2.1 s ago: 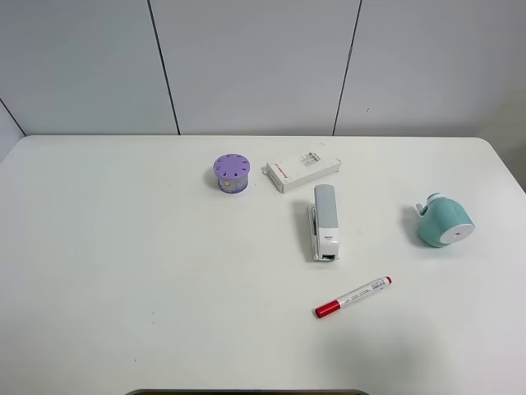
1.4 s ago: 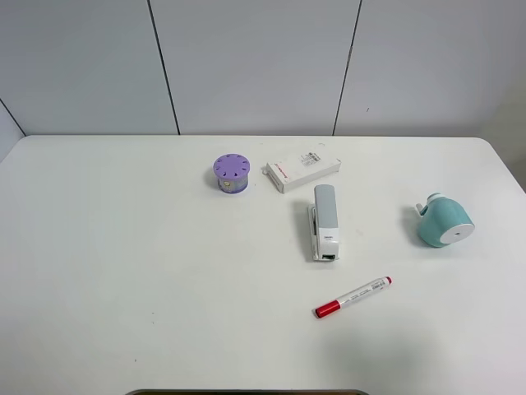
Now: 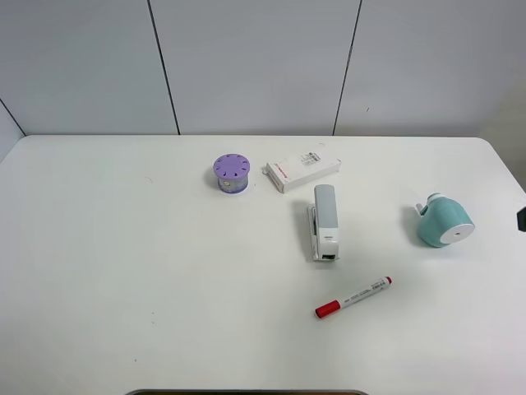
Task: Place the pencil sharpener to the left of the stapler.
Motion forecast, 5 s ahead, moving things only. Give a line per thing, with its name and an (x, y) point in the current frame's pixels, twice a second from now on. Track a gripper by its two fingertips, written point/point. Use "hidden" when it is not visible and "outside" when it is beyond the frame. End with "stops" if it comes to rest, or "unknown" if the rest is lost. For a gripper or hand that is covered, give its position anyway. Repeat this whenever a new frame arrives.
teal pencil sharpener: (445, 221) (445, 221) (445, 221) (445, 221) (445, 221) (445, 221) (445, 221) (444, 221) (444, 222) (447, 215) (453, 202)
black robot gripper: (519, 230)/(524, 226) (502, 210)/(524, 205) (459, 206)/(524, 198) (433, 218)/(496, 211) (425, 225)/(488, 217) (418, 232)/(480, 223) (412, 238)/(474, 228) (416, 237)/(471, 228) (420, 236)/(469, 228) (422, 228)/(472, 221) (427, 213)/(479, 207)

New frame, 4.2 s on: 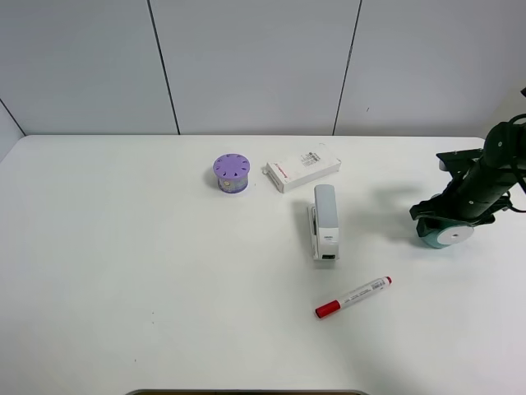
teal pencil sharpener: (444, 222) (450, 209) (446, 192) (409, 166) (341, 148) (279, 162) (257, 192) (253, 213) (252, 222) (251, 224) (248, 225)
black robot gripper: (420, 236)/(468, 228) (425, 221)/(475, 214) (419, 203)/(473, 197) (380, 175)/(436, 171) (312, 156)/(366, 153) (251, 174)/(301, 168) (231, 206)/(278, 200) (229, 229)/(273, 223) (229, 237)/(271, 232) (228, 239)/(270, 234) (223, 240)/(269, 237)

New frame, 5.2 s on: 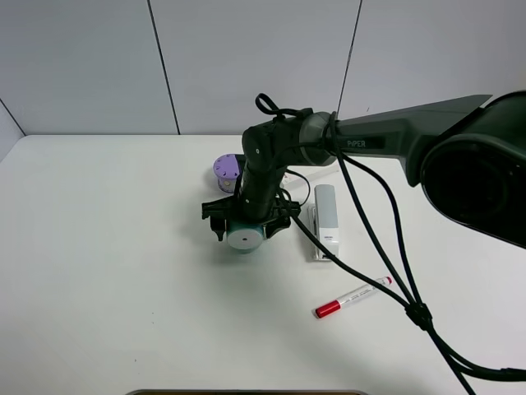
black robot gripper: (220, 240)/(268, 238) (215, 240)/(272, 237) (215, 231)/(273, 227) (220, 198)/(282, 194) (251, 154)/(317, 147) (326, 123)/(396, 114) (422, 123)/(481, 115) (501, 151)/(524, 146) (522, 190)/(524, 186) (523, 242)/(524, 239) outside

